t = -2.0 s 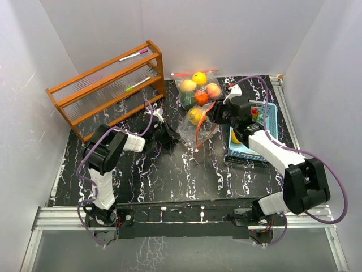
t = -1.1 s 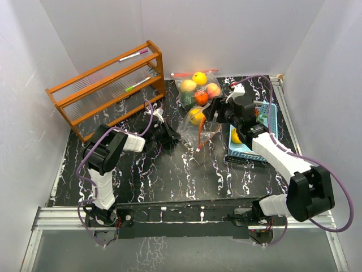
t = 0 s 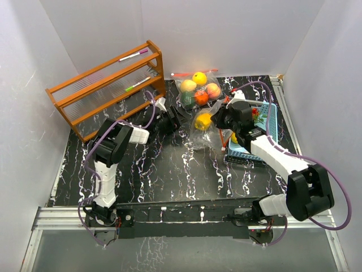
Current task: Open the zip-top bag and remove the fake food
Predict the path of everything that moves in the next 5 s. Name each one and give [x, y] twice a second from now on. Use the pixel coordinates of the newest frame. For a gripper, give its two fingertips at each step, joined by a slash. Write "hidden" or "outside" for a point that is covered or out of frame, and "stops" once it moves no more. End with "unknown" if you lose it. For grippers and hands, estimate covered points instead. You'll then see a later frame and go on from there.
clear zip-top bag with red zipper: [209, 127] [210, 128] [210, 127] [204, 128] [184, 132] [188, 137] [188, 136] stops
yellow bell pepper: [203, 121] [204, 121] [205, 120] [199, 121] [180, 127] [180, 126] [180, 126] [183, 126] [186, 127] stops
robot's left gripper: [180, 125]/[189, 120] [194, 129]/[195, 129] [194, 118]/[194, 118] [187, 124]/[190, 123] [169, 120]/[176, 117] [171, 125]/[177, 122] [173, 122]/[177, 120] [175, 122]/[178, 121] [177, 129]/[179, 129] stops
robot's right gripper: [211, 117]/[213, 117] [212, 118]/[214, 118] [214, 120]/[216, 120] [201, 119]/[203, 119] [174, 115]/[178, 115] [191, 115]/[207, 113] [203, 130]/[205, 130] [194, 128]/[195, 128] [186, 123]/[193, 124] [187, 123]/[192, 123] [186, 129]/[190, 129]

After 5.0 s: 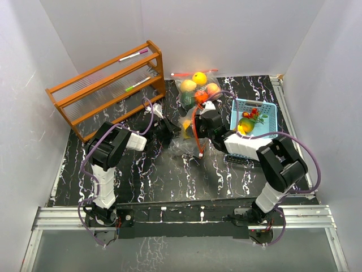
clear zip-top bag with red zipper: [188, 134] [192, 129] [192, 127] [192, 124] [189, 121] [191, 121] [190, 120] [188, 119] [187, 119] [188, 118] [191, 119]
yellow bell pepper: [188, 128] [188, 123] [186, 121] [183, 119] [179, 116] [182, 115] [182, 114] [180, 113] [180, 111] [181, 110] [185, 111]
robot's left gripper: [180, 129]/[181, 129] [182, 129]/[183, 128] [184, 130]/[185, 129] [187, 129]/[188, 129] [187, 130]/[188, 130] [182, 131]/[183, 131] [180, 130]/[180, 130] [181, 130]/[181, 130] [181, 131]/[182, 131] [180, 131]/[181, 131] [176, 124]/[176, 124]
robot's right gripper: [187, 129]/[191, 129] [185, 125]/[198, 125] [185, 127]/[201, 125] [181, 120]/[196, 117] [180, 117]/[192, 115] [186, 117]/[190, 116] [193, 114]/[197, 113] [181, 118]/[193, 116] [174, 117]/[188, 114] [181, 117]/[191, 115] [190, 119]/[201, 116]

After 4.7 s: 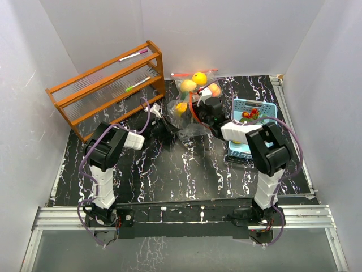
clear zip-top bag with red zipper: [188, 117] [194, 121] [200, 125] [196, 127] [194, 131] [198, 130] [203, 128] [197, 129] [192, 128] [194, 125] [196, 121]
yellow bell pepper: [182, 109] [188, 113] [193, 116] [189, 119] [186, 124] [190, 122] [194, 120] [189, 121] [184, 121] [186, 119] [188, 115]
robot's left gripper: [178, 130]/[179, 129] [173, 126]/[174, 126] [170, 124]/[173, 122] [171, 123]/[173, 122] [176, 132]/[177, 131] [175, 131]/[177, 130] [172, 132]/[174, 131] [179, 123]/[180, 122] [181, 136]/[182, 135] [183, 136]/[185, 135] [171, 129]/[176, 125]
robot's right gripper: [183, 115]/[193, 112] [194, 119]/[205, 115] [194, 123]/[205, 119] [185, 124]/[194, 122] [185, 129]/[194, 129] [189, 129]/[199, 127] [195, 127]/[206, 125] [185, 125]/[194, 123] [184, 131]/[193, 131] [185, 132]/[194, 132] [188, 120]/[197, 118]

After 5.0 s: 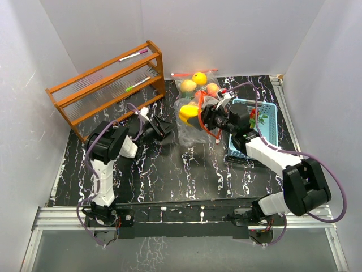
clear zip-top bag with red zipper: [196, 120] [201, 115] [207, 111] [212, 110] [209, 110] [204, 111] [189, 104] [178, 103] [181, 111] [184, 116] [176, 117]
yellow bell pepper: [188, 114] [195, 108] [202, 102] [207, 100] [205, 100] [202, 102] [206, 106] [229, 107] [252, 117] [260, 132] [260, 134]
robot's left gripper: [171, 129]/[177, 125] [180, 125]/[183, 124] [184, 120]/[186, 121] [183, 121]/[185, 122] [189, 118]/[190, 119] [194, 116]/[194, 117] [182, 108]/[182, 108] [171, 106]/[171, 105] [175, 115]/[176, 114] [163, 127]/[173, 120] [155, 115]/[161, 112]
robot's right gripper: [188, 120]/[196, 117] [189, 118]/[196, 116] [198, 109]/[206, 106] [205, 107]/[214, 104] [203, 106]/[211, 104] [200, 108]/[206, 106] [203, 113]/[212, 111] [224, 106]/[237, 106] [256, 118]/[268, 125] [252, 111]/[268, 121] [215, 99]/[220, 100]

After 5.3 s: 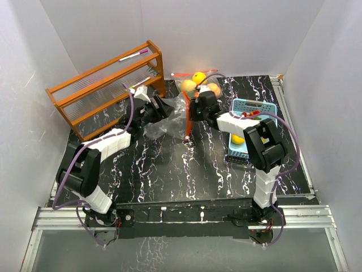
clear zip-top bag with red zipper: [169, 118] [171, 124] [168, 130] [168, 130] [167, 132] [164, 134] [157, 130] [153, 129] [148, 123] [143, 117] [141, 116]
yellow bell pepper: [260, 134] [260, 134] [260, 134] [260, 134] [260, 134] [260, 134] [260, 134] [260, 134] hidden hidden [246, 137]
zip-top bag of mixed round fruit: [197, 90] [197, 90] [197, 90] [196, 95] [198, 107] [205, 120] [190, 134] [194, 136] [192, 136] stops
light blue plastic basket: [253, 130] [253, 130] [253, 130] [253, 130] [253, 130] [253, 130] [253, 130] [253, 130] [246, 131] [239, 131] [237, 131]
yellow pear: [238, 135] [238, 135] [238, 135] [238, 135] hidden hidden [238, 135] hidden hidden [222, 137] [221, 137]
green-orange mango: hidden [242, 123] [242, 123] hidden hidden [242, 123] [242, 123] [242, 123] hidden hidden [227, 125]
robot's left gripper: [164, 112]/[174, 108] [168, 128]/[178, 123] [165, 135]/[176, 130] [164, 135]/[175, 130] [163, 133]/[175, 129] [161, 130]/[172, 125] [161, 118]/[172, 114] [170, 122]/[182, 120] [184, 126]/[197, 126] [183, 127]/[196, 126] [179, 124]/[192, 122]
robot's right gripper: [187, 115]/[191, 115] [201, 97]/[210, 98] [205, 78]/[221, 79] [211, 92]/[213, 92] [196, 112]/[197, 112] [202, 111]/[203, 111] [187, 132]/[196, 130] [199, 117]/[218, 116] [216, 123]/[233, 126] [214, 127]/[217, 127] [212, 104]/[213, 104]

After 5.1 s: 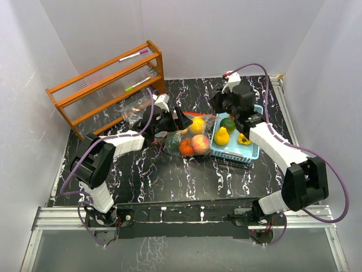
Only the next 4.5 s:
clear zip-top bag with red zipper: [141, 116] [140, 115] [140, 115] [139, 115] [132, 115] stops
yellow bell pepper: [246, 137] [247, 134] [247, 134] [242, 131] [221, 134] [221, 142] [224, 142] stops
zip-top bag of mixed round fruit: [189, 136] [189, 136] [189, 136] [184, 134] [172, 132] [171, 133] [172, 133] [173, 134] [175, 128] [180, 118]
light blue plastic basket: [237, 131] [237, 131] [237, 131] [232, 129] [219, 131] [219, 138] [220, 140] stops
yellow pear: [221, 137] hidden [221, 137] hidden [202, 138] [201, 139] [203, 140] stops
green-orange mango: [227, 125] hidden hidden hidden hidden hidden [213, 129] stops
red cherry cluster with leaves: hidden [239, 119] [239, 119] [237, 116] [221, 113] hidden [222, 124] stops
robot's left gripper: [178, 123]/[192, 121] [179, 127]/[193, 124] [176, 126]/[190, 123] [176, 126]/[190, 123] [171, 124]/[186, 121] [172, 125]/[186, 122] [178, 127]/[182, 126] [180, 127]/[180, 127] [172, 124]/[184, 121] [169, 122]/[181, 118]
robot's right gripper: [209, 101]/[210, 101] [192, 131]/[203, 128] [212, 122]/[216, 122] [202, 138]/[205, 138] [184, 138]/[186, 137] [200, 112]/[214, 111] [186, 109]/[200, 108] [185, 119]/[190, 118] [187, 111]/[188, 111] [182, 103]/[183, 102]

